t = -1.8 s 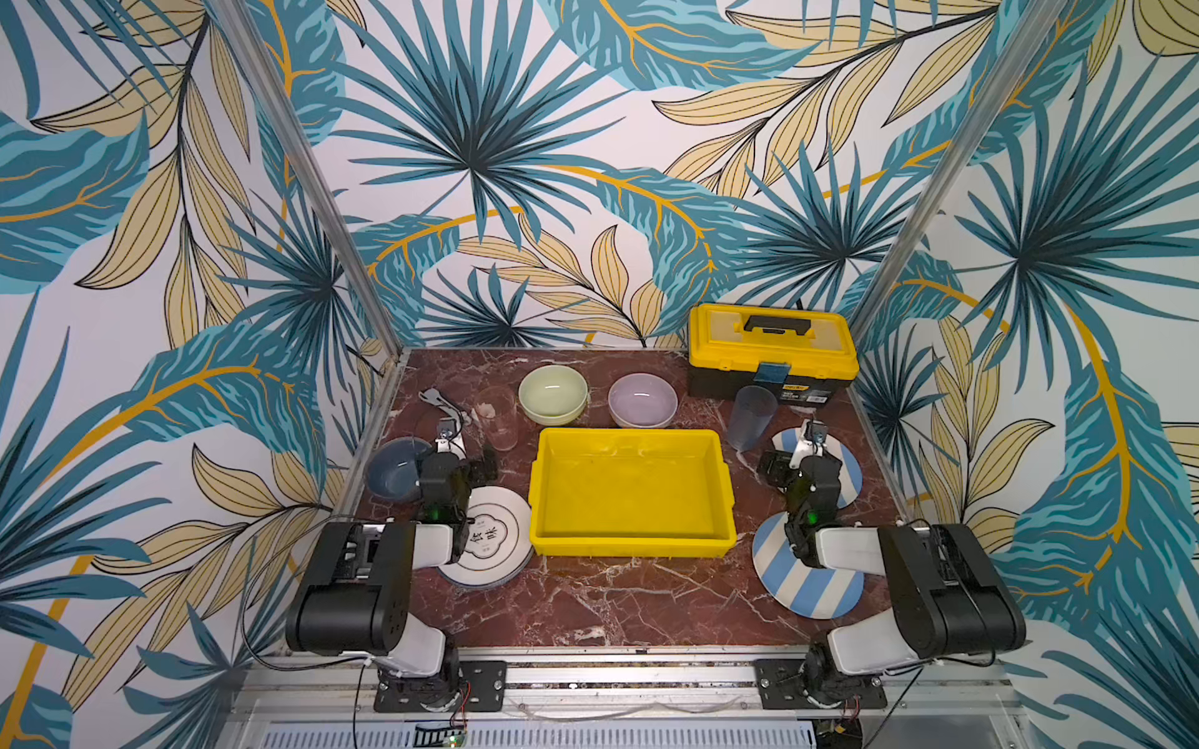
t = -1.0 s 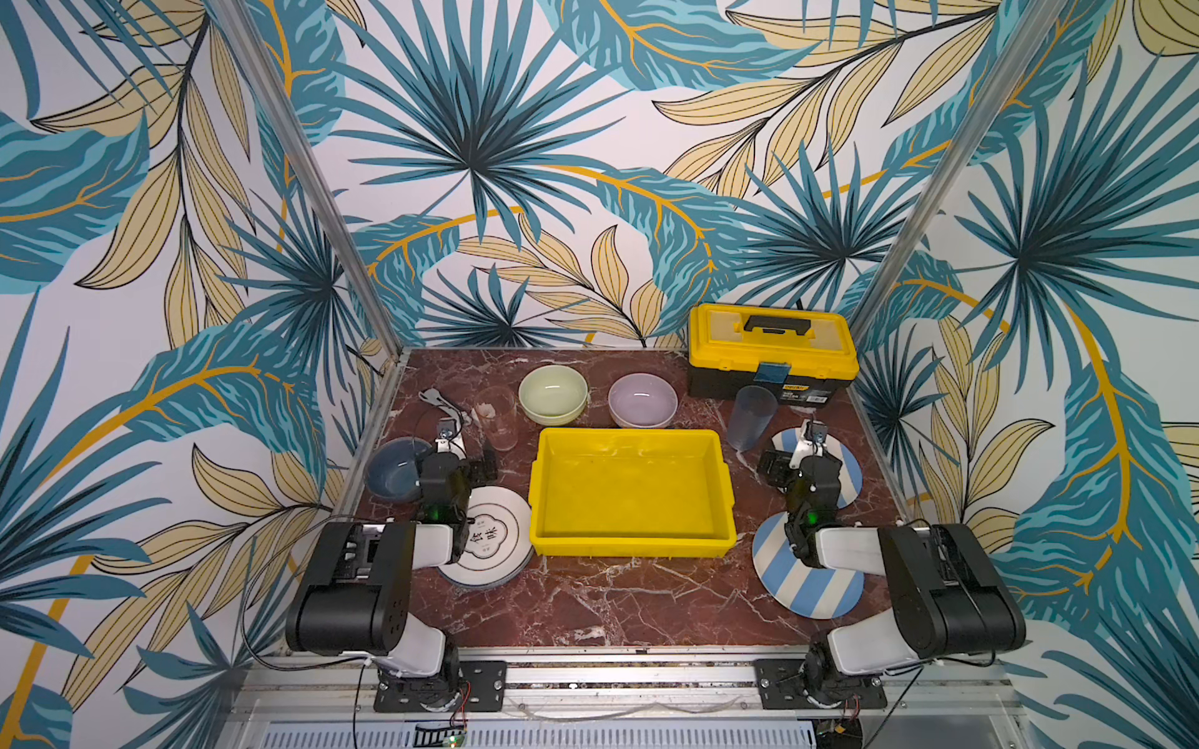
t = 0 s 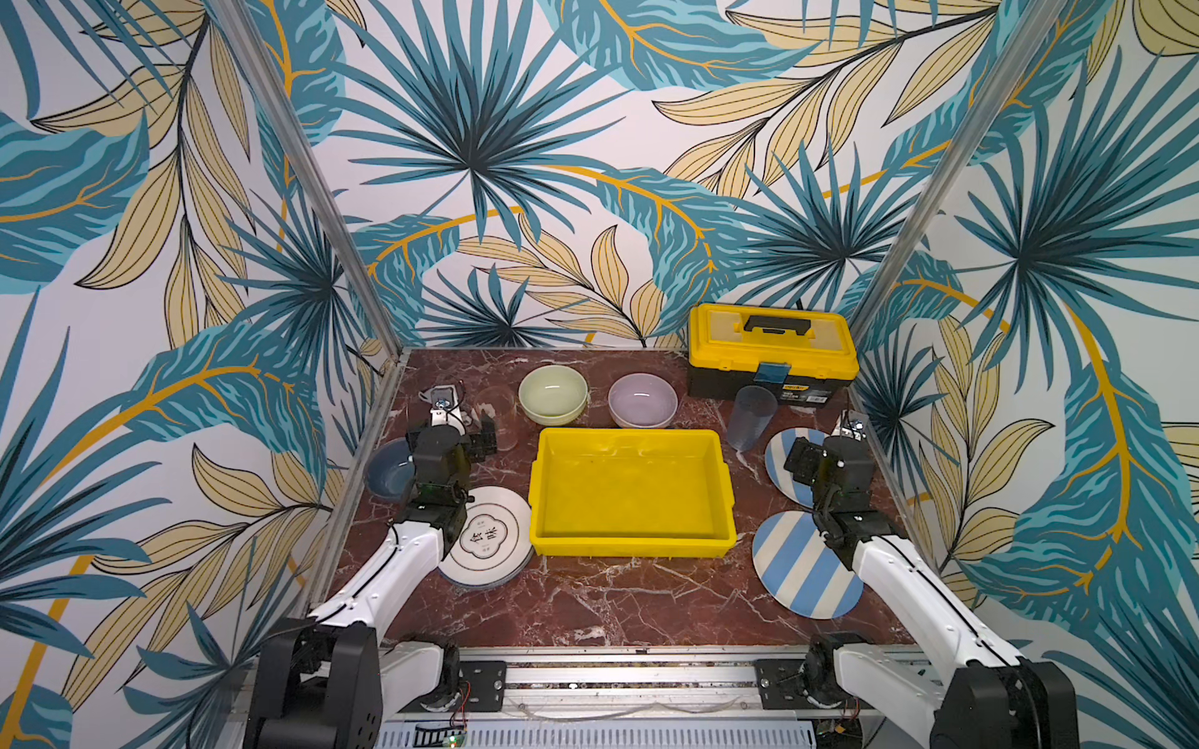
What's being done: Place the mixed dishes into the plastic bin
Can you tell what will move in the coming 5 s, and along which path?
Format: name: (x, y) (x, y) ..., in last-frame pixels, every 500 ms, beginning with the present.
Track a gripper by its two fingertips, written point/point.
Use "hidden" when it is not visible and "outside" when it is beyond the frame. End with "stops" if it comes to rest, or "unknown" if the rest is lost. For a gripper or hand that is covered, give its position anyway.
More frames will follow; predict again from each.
robot's left gripper: (430, 418)/(482, 413) (488, 411)/(539, 415) (546, 421)/(591, 436) (562, 419)/(604, 438) (616, 468)/(651, 494) (643, 507)/(671, 532) (632, 529)/(655, 556) (618, 527)/(636, 554) (619, 508)/(638, 532) (630, 499)/(654, 528) (656, 531)/(679, 554)
robot's right gripper: (803, 441)/(851, 457) (850, 497)/(881, 523) (863, 529)/(885, 561) (850, 541)/(867, 571) (842, 546)/(856, 572) (843, 546)/(857, 570) (851, 541)/(868, 569) (849, 542)/(868, 574) (846, 545)/(867, 577) (834, 536)/(856, 565) (815, 532)/(842, 558)

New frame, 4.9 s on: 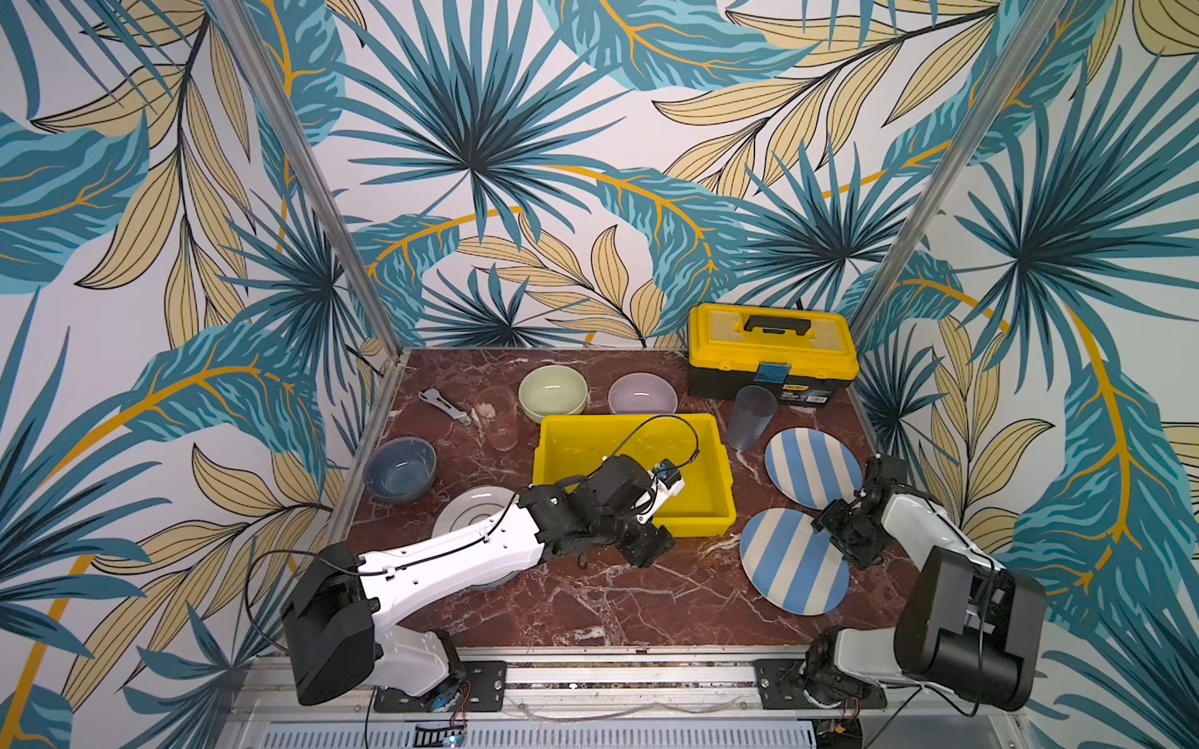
blue and white striped plate: (794, 560) (793, 559) (788, 558) (777, 560) (767, 565) (763, 572) (760, 575) stops
robot's left gripper: (650, 520)/(673, 545) (683, 552)/(708, 572) (705, 559)/(731, 577) (711, 559)/(733, 574) (715, 566)/(729, 576) (720, 568)/(729, 576) (710, 567)/(724, 577) (698, 565)/(712, 573) (700, 564)/(705, 566) stops
robot's right gripper: (816, 531)/(843, 557) (829, 528)/(859, 554) (818, 532)/(847, 556) (800, 535)/(828, 557) (790, 540)/(817, 561) (791, 546)/(820, 571) (790, 553)/(818, 578) stops

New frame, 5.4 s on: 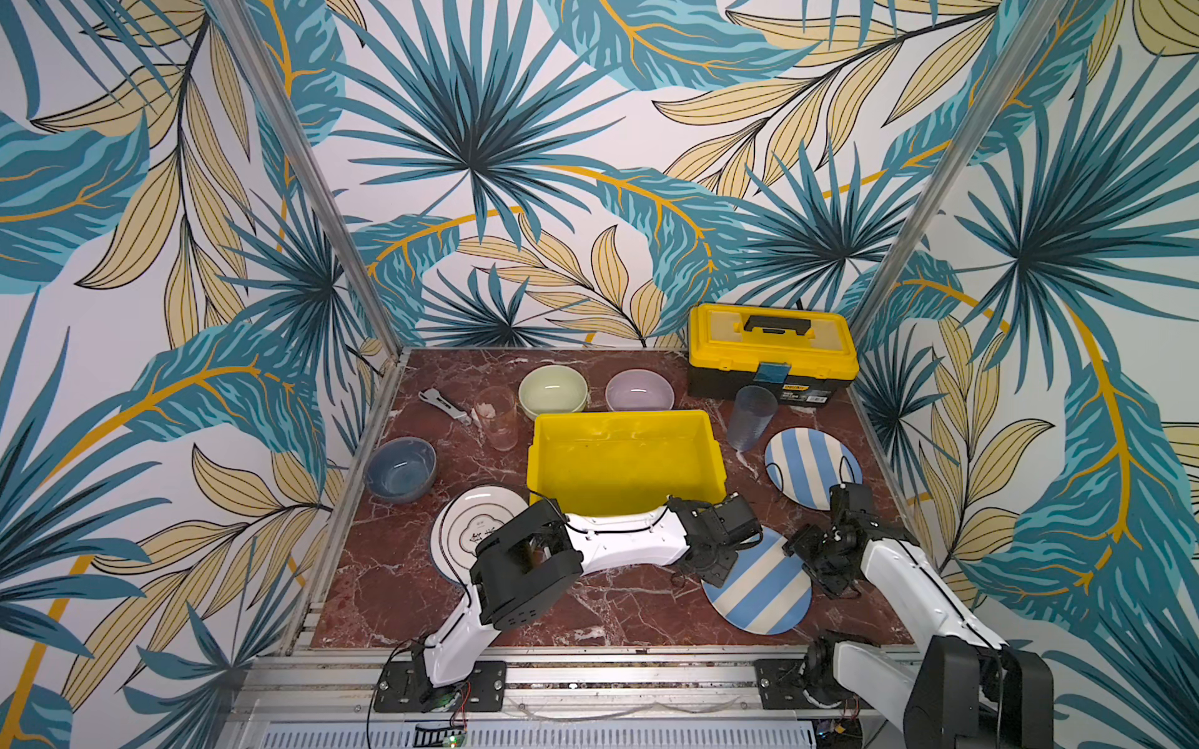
blue and white striped plate: (755, 579) (757, 579) (758, 578) (756, 577) (752, 577) (754, 579) (761, 580) (772, 552) (781, 504) (743, 473) (693, 446)
robot's left gripper: (703, 565)/(712, 571) (702, 572)/(710, 578) (696, 583)/(704, 589) (695, 584)/(701, 589) (692, 581)/(698, 586) (693, 581)/(700, 586) (697, 578)/(714, 593) (690, 537)/(717, 556) (641, 494)/(671, 507) (565, 473)/(599, 476) (516, 485)/(549, 481)
robot's right gripper: (786, 552)/(813, 581) (787, 552)/(813, 581) (786, 552)/(811, 580) (790, 556)/(808, 579) (792, 562)/(800, 572) (795, 569)/(800, 576) (812, 573)/(816, 576) (825, 559)/(826, 560) (839, 509)/(840, 510) (817, 446)/(817, 446) (740, 426)/(741, 427)

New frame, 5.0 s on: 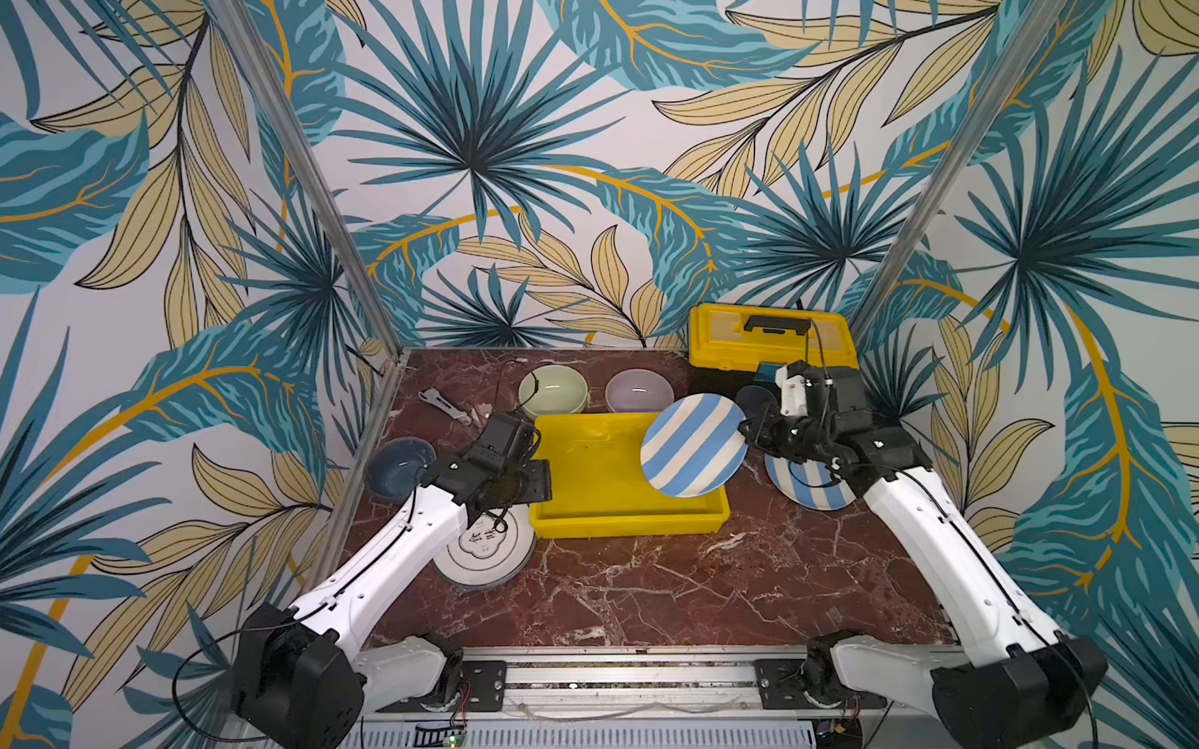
blue and white striped plate: (693, 446) (635, 448) (596, 456) (592, 472) (594, 475) stops
robot's left gripper: (516, 485)/(549, 481) (515, 495)/(540, 492) (527, 495)/(543, 493) (533, 496)/(544, 494) stops
robot's right gripper: (740, 426)/(741, 427) (661, 423)/(661, 423) (627, 427)/(628, 427) (625, 449)/(626, 449) (622, 451)/(622, 451) (621, 465)/(628, 466) (626, 474)/(643, 475) (644, 454)/(671, 455) (750, 448)/(772, 458) (811, 489)/(820, 504) (820, 507)/(825, 522)

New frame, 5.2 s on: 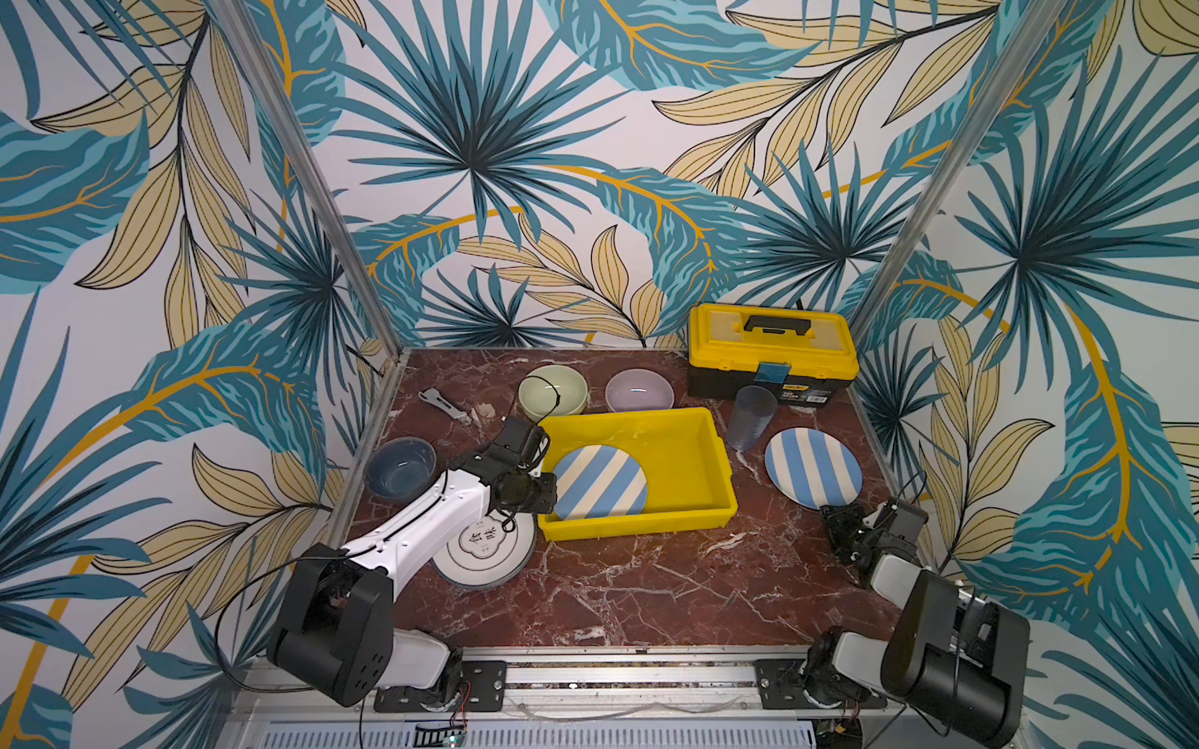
blue and white striped plate: (813, 468) (810, 462) (809, 461) (803, 461) (813, 464) (828, 470) (829, 467) (822, 502) (818, 532) (819, 538) (819, 543)
robot's left gripper: (539, 499)/(556, 500) (540, 498)/(557, 499) (540, 498)/(557, 499) (540, 498)/(557, 499) (540, 498)/(557, 499) (540, 498)/(557, 499) (541, 499)/(558, 500) (543, 499)/(560, 499) (541, 498)/(565, 500) (539, 484)/(567, 487) (555, 470)/(583, 476)
robot's right gripper: (822, 508)/(826, 522) (823, 493)/(824, 503) (822, 497)/(822, 502) (826, 499)/(826, 499) (839, 496)/(840, 497) (858, 493)/(858, 494) (872, 478)/(872, 479) (873, 468)/(873, 469) (841, 507)/(848, 528) (848, 534)/(855, 570) (849, 530)/(854, 563)

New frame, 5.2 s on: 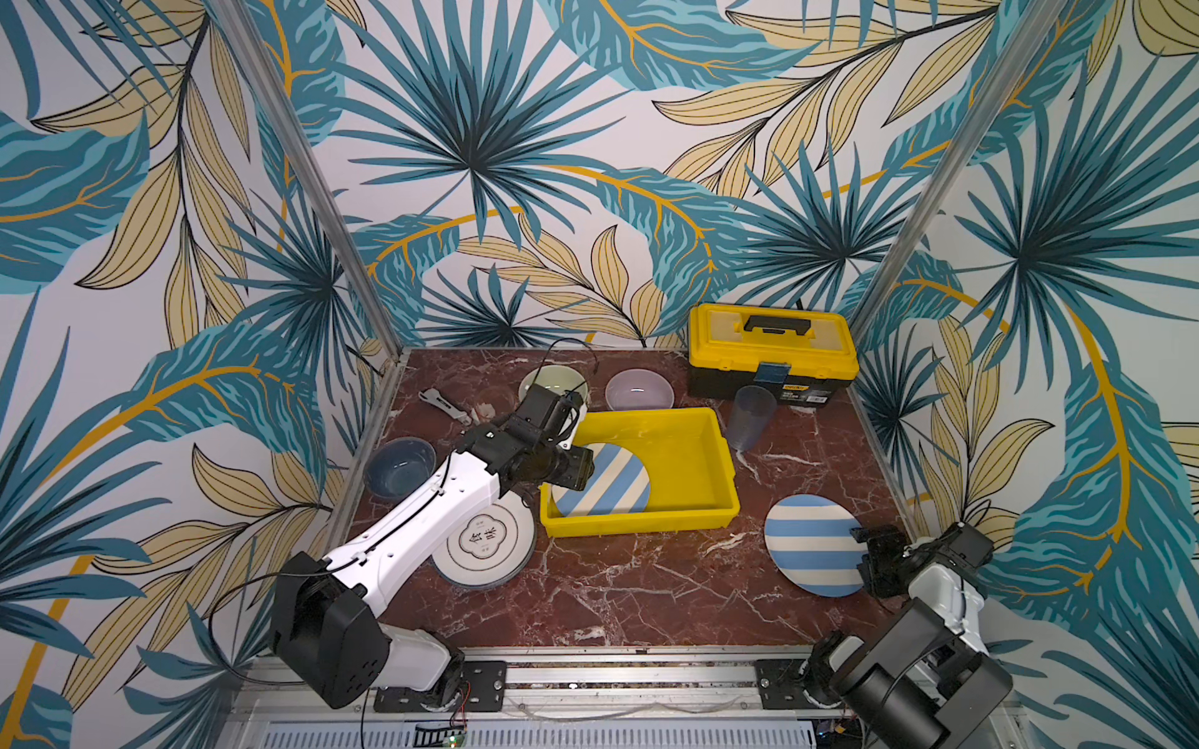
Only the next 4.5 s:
robot's left gripper: (566, 464)/(593, 471) (591, 460)/(617, 469) (636, 471)/(656, 480) (712, 463)/(726, 471) (755, 479)/(767, 488) (769, 500)/(780, 510) (772, 515)/(783, 526) (768, 537)/(778, 550) (760, 539)/(769, 551) (759, 543)/(768, 555)
robot's right gripper: (853, 531)/(859, 564) (867, 547)/(877, 583) (859, 548)/(867, 579) (854, 540)/(859, 568) stops

